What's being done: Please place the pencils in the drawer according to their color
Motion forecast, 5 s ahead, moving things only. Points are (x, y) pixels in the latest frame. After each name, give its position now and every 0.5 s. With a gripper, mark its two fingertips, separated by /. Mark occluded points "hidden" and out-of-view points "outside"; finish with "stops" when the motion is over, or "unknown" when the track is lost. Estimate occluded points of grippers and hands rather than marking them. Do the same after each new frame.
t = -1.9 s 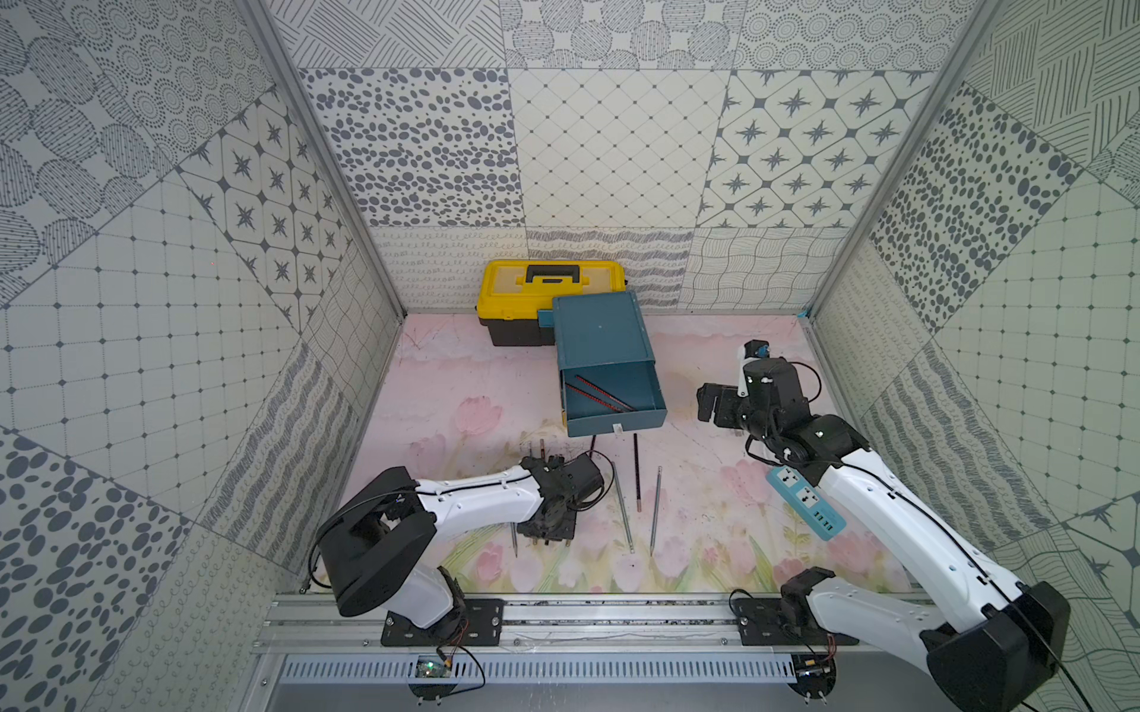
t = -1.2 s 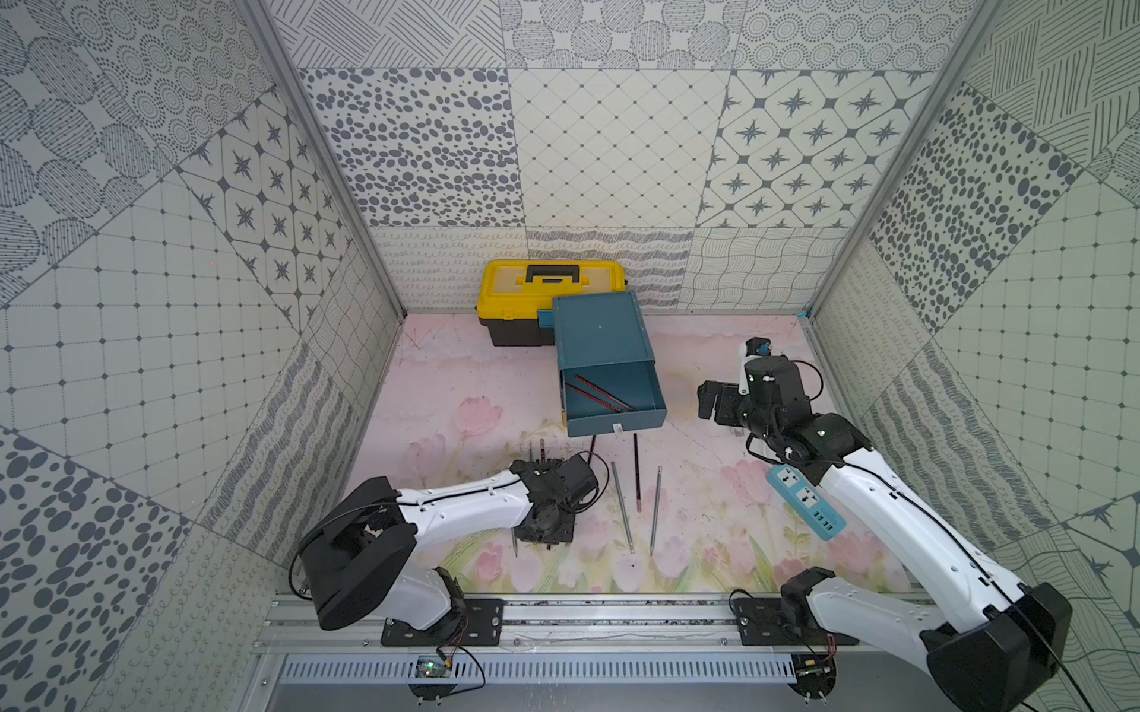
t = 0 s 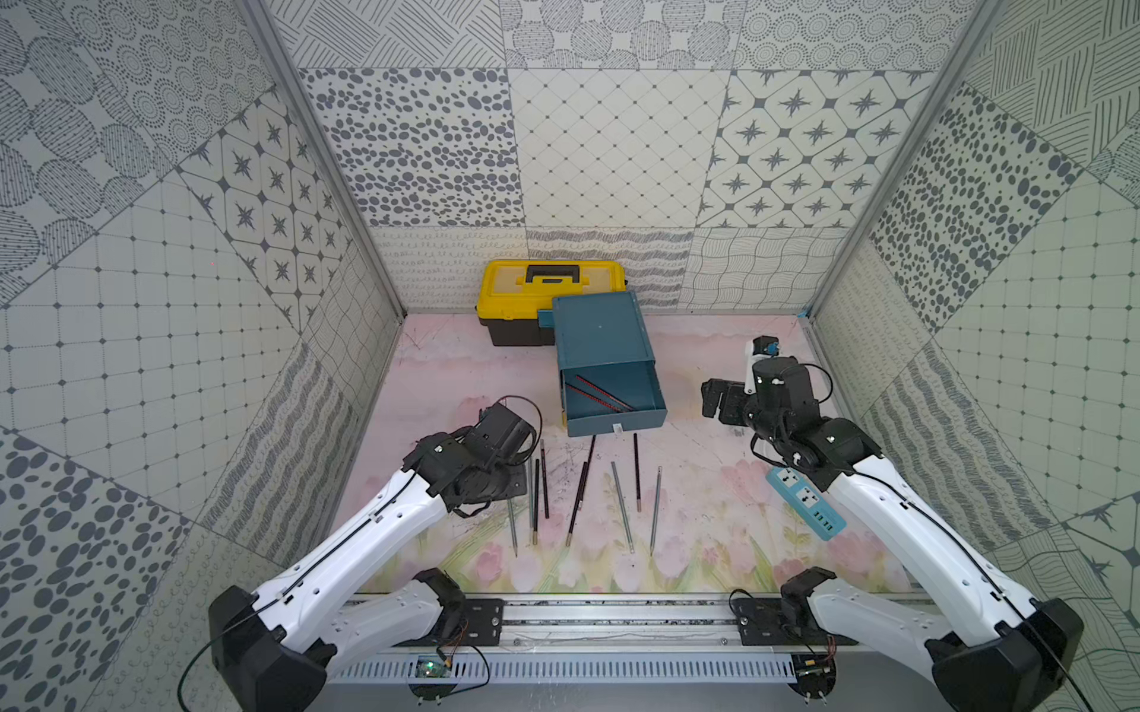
red pencil: hidden (533, 379) (593, 374) (613, 373) (616, 378) (616, 383) (615, 390) stops
robot's left gripper: (506, 481)/(509, 481) (522, 424)/(525, 424) (573, 406)/(576, 407) (592, 397)/(594, 399) (586, 399)/(588, 401) (583, 403)/(585, 406) (583, 406)/(585, 408) (580, 397)/(589, 410) (555, 388)/(576, 405) (521, 494)/(540, 498) (564, 531)/(576, 532)

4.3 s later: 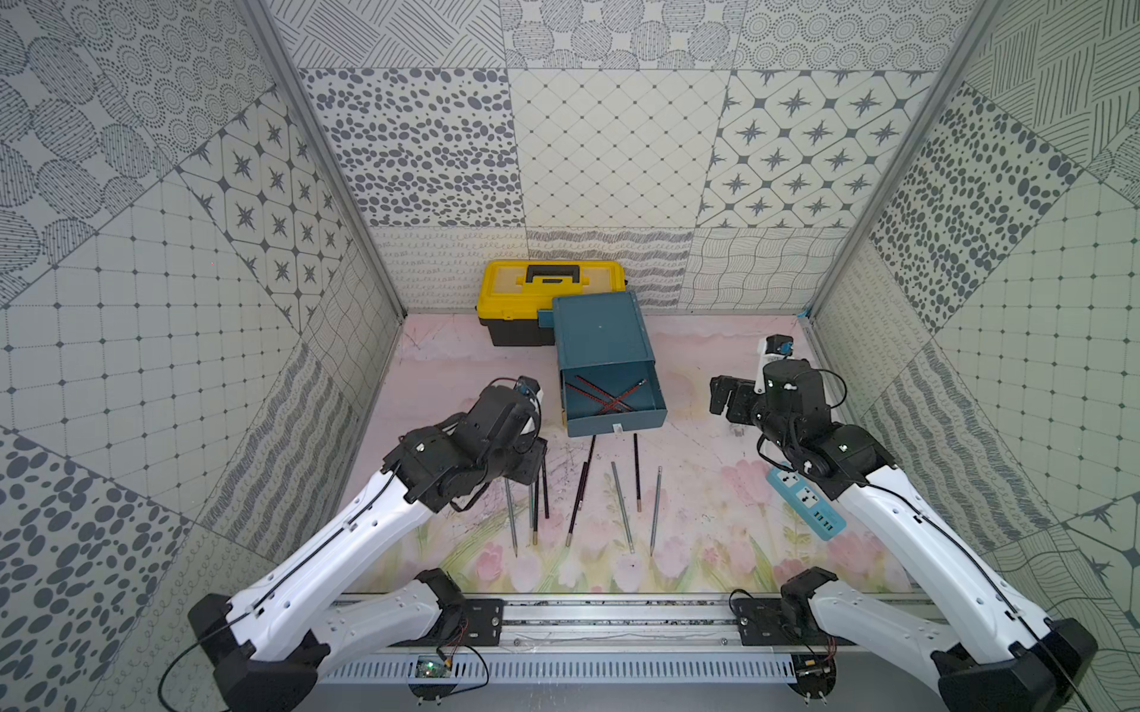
robot's left gripper: (519, 438)/(544, 447) (546, 525)/(559, 527) (582, 520)/(594, 520) (587, 499)/(601, 498) (579, 502)/(594, 501) (577, 506)/(593, 505) (574, 510)/(591, 509) (577, 500)/(592, 501) (580, 495)/(585, 496) (578, 510)/(581, 511) (573, 522)/(580, 525)

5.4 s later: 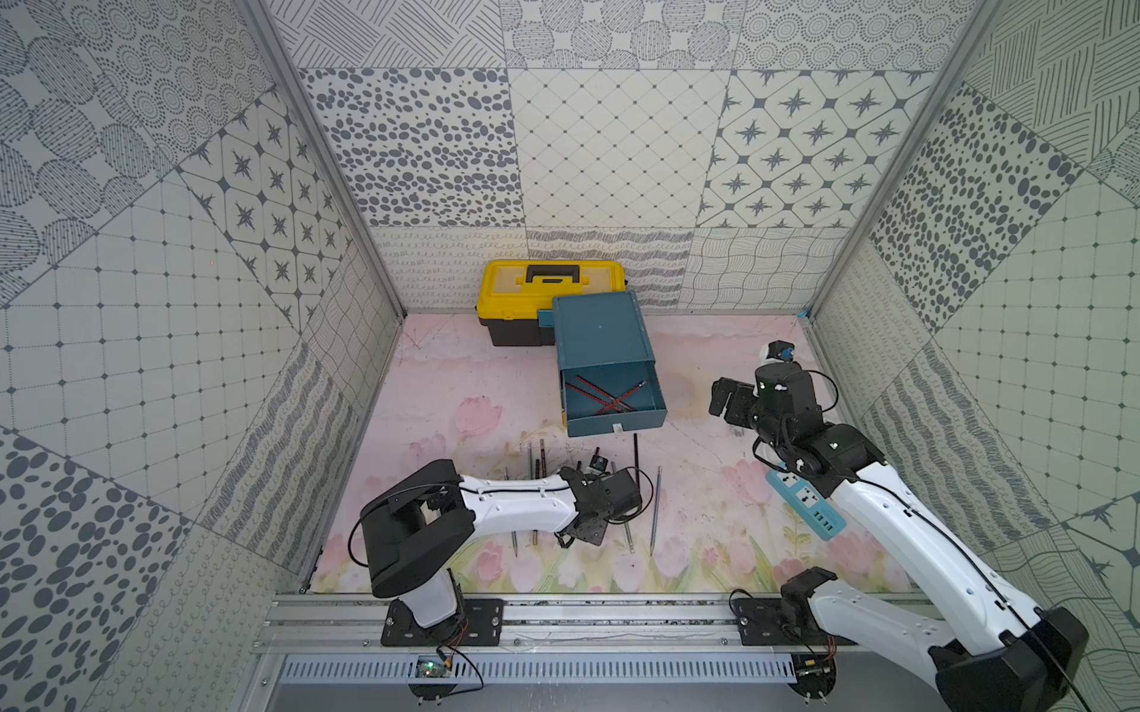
red pencil: (586, 484) (589, 486) (591, 487) hidden hidden (655, 476) (672, 427) (633, 375) (609, 370) (607, 379) (616, 394)
robot's left gripper: (576, 518)/(582, 521) (580, 516)/(582, 517) (583, 518)/(586, 519) (586, 520)/(589, 521) (596, 518)/(598, 520) (631, 510)/(633, 512) (642, 456)/(644, 458) (606, 402)/(608, 404) (580, 393)/(582, 395) (582, 402)/(583, 403) (581, 402)/(587, 407)
robot's right gripper: (716, 385)/(762, 396) (716, 385)/(762, 396) (716, 385)/(762, 396) (717, 384)/(763, 396) (720, 385)/(767, 397) (733, 382)/(780, 397) stops

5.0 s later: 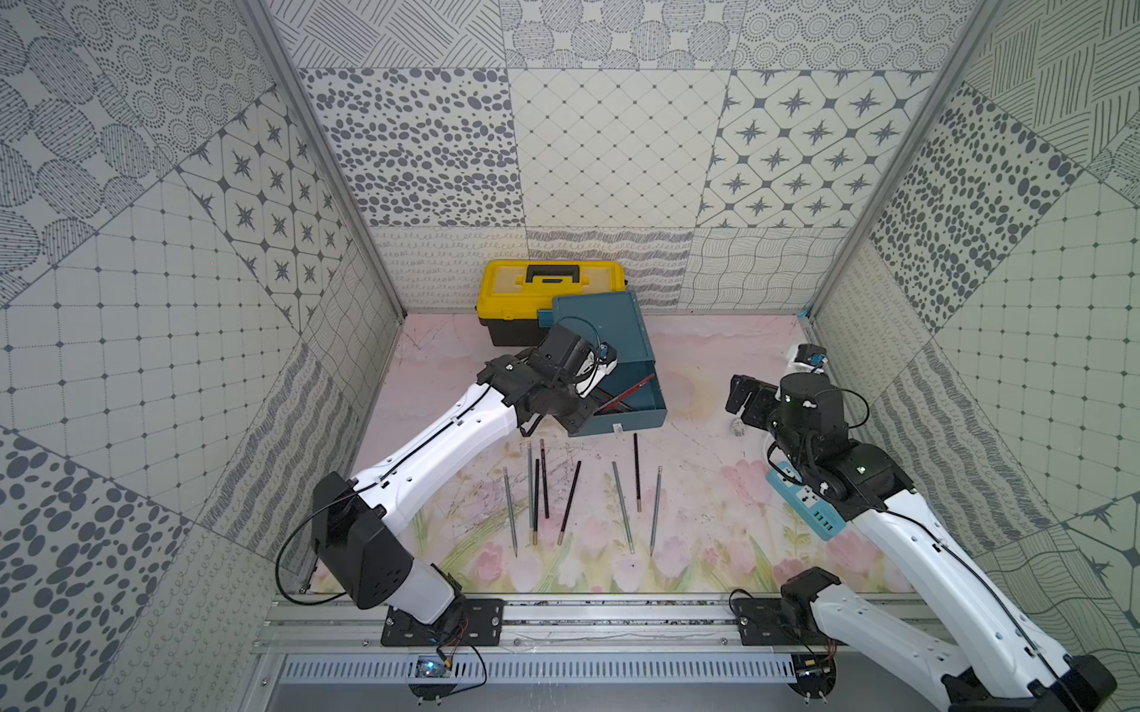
red pencil: (616, 395) (609, 392) (609, 392) (608, 388) (606, 372) hidden hidden hidden hidden hidden hidden
teal drawer with white tab: (613, 399) (613, 399) (613, 399) (612, 396) (609, 381) (607, 372) stops
robot's left gripper: (581, 401)/(587, 407) (569, 391)/(587, 406) (504, 402)/(554, 414) (477, 441)/(526, 435) (487, 447)/(533, 439) (500, 445)/(546, 438) (505, 446)/(550, 439) (503, 452)/(547, 443) (499, 461)/(542, 448) stops
robot's right gripper: (735, 378)/(782, 393) (721, 384)/(767, 394) (677, 422)/(714, 421) (645, 427)/(682, 424) (640, 389)/(674, 392) (638, 369)/(674, 380) (633, 368)/(666, 380) (640, 387)/(669, 401) (623, 411)/(639, 420) (604, 403)/(615, 409) (600, 397)/(607, 402)

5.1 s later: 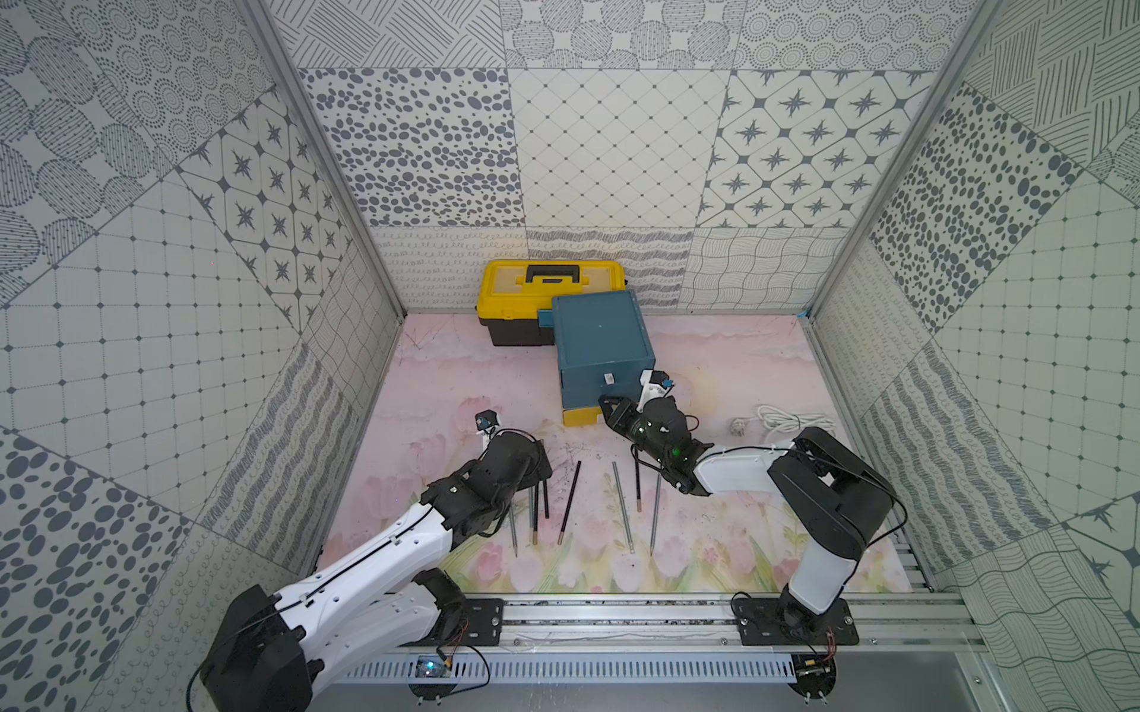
teal drawer with white tab: (604, 384) (604, 384) (607, 394) (609, 404) (613, 418) stops
robot's left gripper: (497, 461)/(540, 447) (495, 464)/(538, 450) (494, 464)/(537, 450) (492, 464)/(536, 450) (491, 463)/(534, 448) (489, 465)/(533, 450) (482, 478)/(526, 462) (481, 485)/(524, 467) stops
robot's right gripper: (600, 398)/(606, 401) (602, 400)/(603, 401) (604, 406)/(605, 407) (609, 427)/(611, 428) (613, 449)/(615, 450) (615, 451)/(627, 454) (639, 463)/(653, 466) (656, 501)/(677, 503) (647, 514)/(662, 515) (657, 512)/(662, 512) (666, 511)/(675, 511)

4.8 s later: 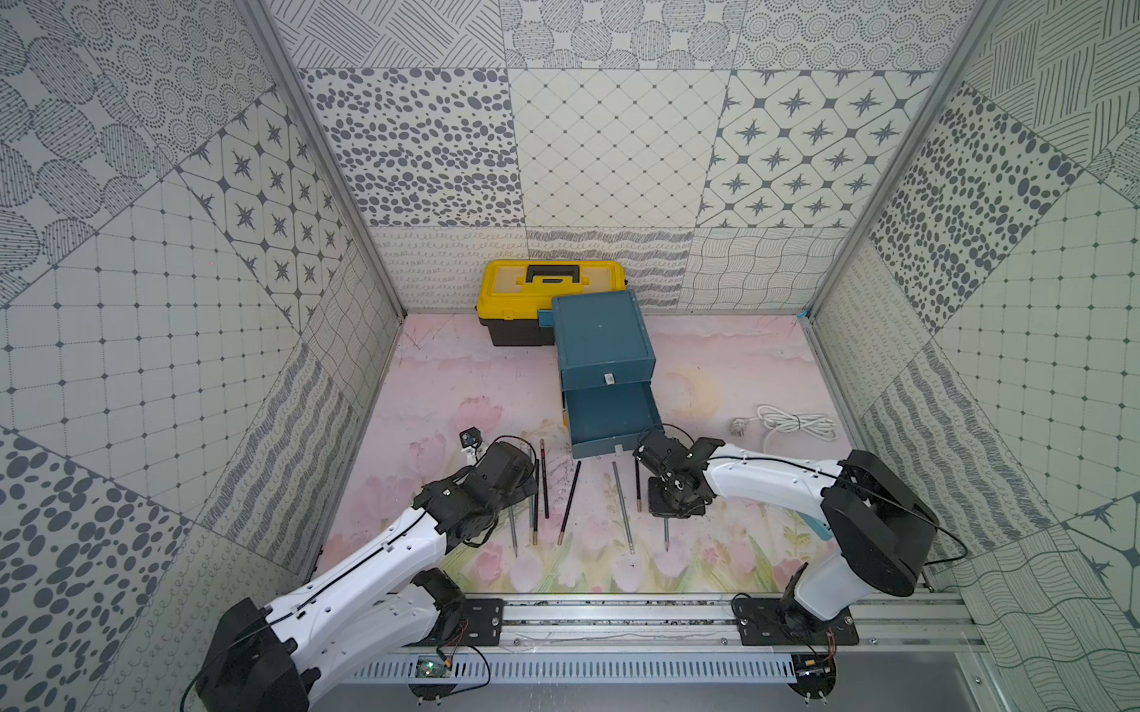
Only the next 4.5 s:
grey-green pencil: (664, 507) (668, 506) (688, 509) (704, 497) (695, 448) (654, 409) (623, 389) (616, 398) (616, 408) (605, 426)
robot's right gripper: (665, 510)/(670, 510) (670, 512)/(673, 512) (689, 513)/(692, 513) (705, 496)/(709, 496) (699, 444)/(703, 443) (652, 399)/(655, 397) (623, 398)/(625, 395) (617, 405)/(619, 402) (619, 411)/(621, 408) (620, 422)/(627, 409)

